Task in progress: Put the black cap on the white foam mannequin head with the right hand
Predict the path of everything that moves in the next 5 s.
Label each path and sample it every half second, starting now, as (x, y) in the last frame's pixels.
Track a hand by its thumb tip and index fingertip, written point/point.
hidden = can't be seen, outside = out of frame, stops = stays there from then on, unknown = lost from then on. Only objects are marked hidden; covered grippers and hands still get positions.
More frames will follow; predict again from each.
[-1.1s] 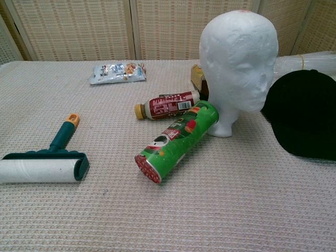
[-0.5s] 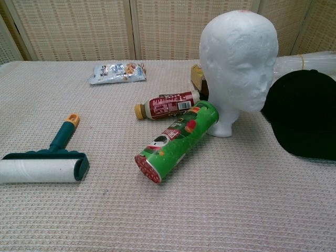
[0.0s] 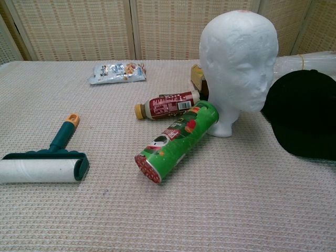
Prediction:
black baseball cap: (310, 113) (310, 113) (309, 113) (308, 111) (306, 98) (309, 87) (309, 93) (310, 95) (313, 85) (318, 38) (291, 0)
right robot hand: outside (323, 150)/(312, 111) (312, 135)/(304, 110) (311, 126)/(306, 109) (320, 112)/(320, 96) (332, 99)/(334, 84) (332, 109)/(334, 94) (333, 113)/(335, 98) (335, 112)/(335, 98) outside outside

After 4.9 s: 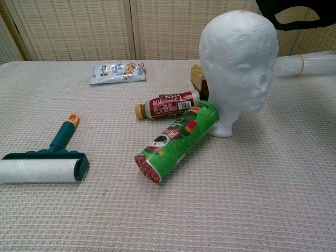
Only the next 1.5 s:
black baseball cap: (304, 0) (236, 0) (252, 16) (252, 35)
right robot hand: outside outside (301, 25)/(303, 5) (306, 57)/(315, 39)

